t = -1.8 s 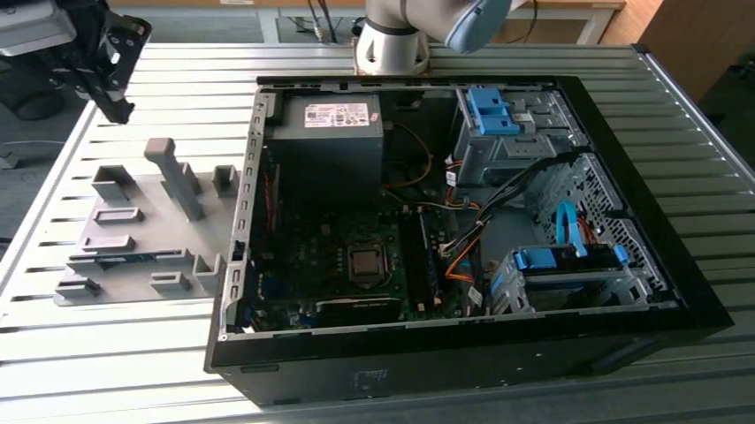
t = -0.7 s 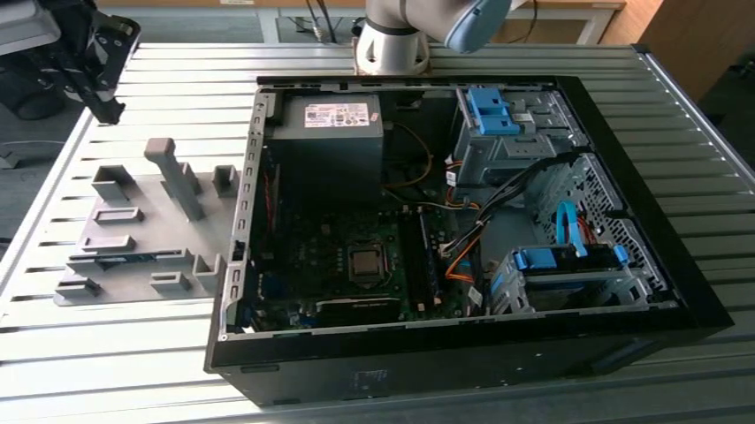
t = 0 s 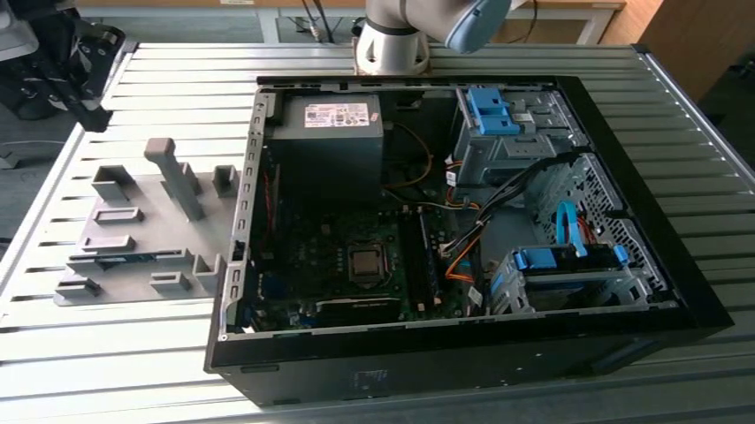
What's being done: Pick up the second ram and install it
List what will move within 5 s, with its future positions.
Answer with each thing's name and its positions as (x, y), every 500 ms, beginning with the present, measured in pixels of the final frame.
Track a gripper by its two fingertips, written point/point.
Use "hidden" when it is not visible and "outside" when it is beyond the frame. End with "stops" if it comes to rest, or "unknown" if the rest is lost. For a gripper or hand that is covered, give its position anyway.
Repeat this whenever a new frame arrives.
gripper: (104, 136)/(103, 136) (99, 138)/(99, 138) (89, 139)/(89, 139) (73, 146)/(73, 146) (59, 151)/(59, 151) (45, 154)/(45, 154) (33, 156)/(33, 156) stops

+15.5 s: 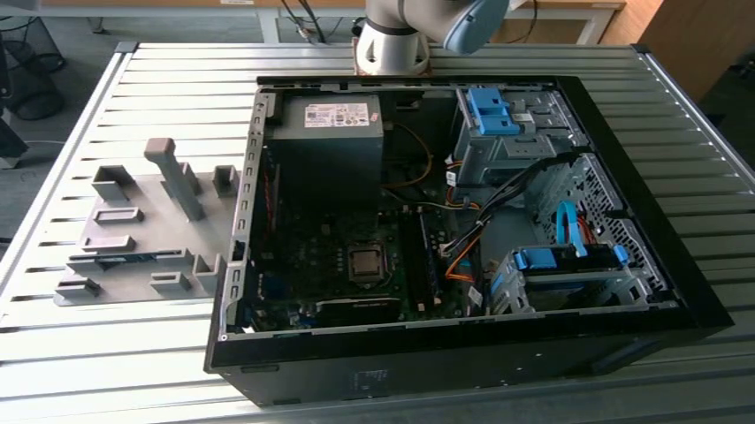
gripper: (18, 163)/(18, 164) (27, 161)/(17, 176) (34, 167)/(23, 183) (39, 173)/(29, 190) (46, 177)/(32, 199) (51, 182)/(38, 204) (57, 188)/(44, 210) (61, 195)/(49, 217) (66, 201)/(54, 223) stops

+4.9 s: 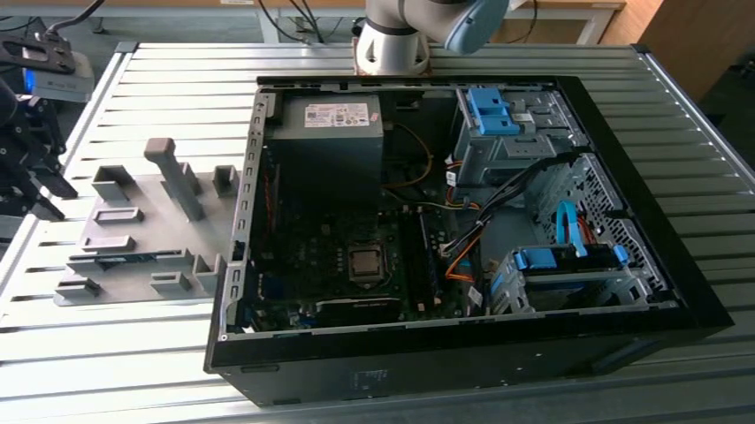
gripper: (69, 205)/(58, 226) (74, 209)/(62, 230) (78, 214)/(67, 235) (80, 217)/(70, 238) (84, 221)/(75, 242) (86, 223)/(77, 244) (86, 223)/(77, 244) (88, 224)/(79, 245) (92, 228)/(83, 248) (95, 232)/(86, 252) (96, 235)/(87, 256)

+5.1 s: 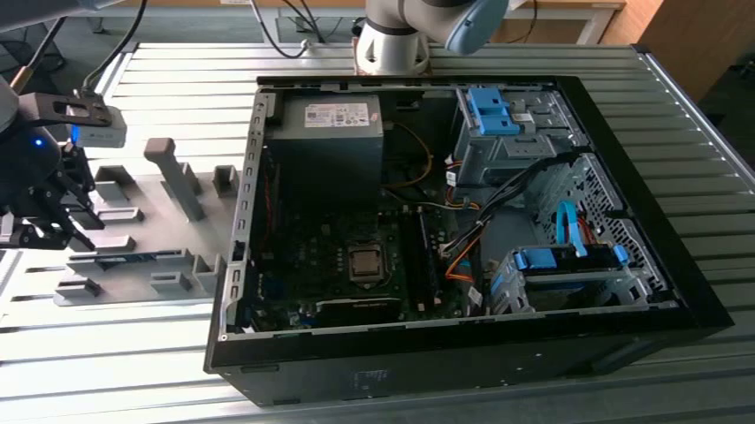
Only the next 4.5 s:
gripper: (96, 236)/(87, 256) (97, 235)/(88, 256) (100, 237)/(92, 257) (103, 239)/(96, 259) (104, 241)/(97, 261) (108, 245)/(101, 264) (111, 247)/(105, 267) (112, 247)/(105, 267) stops

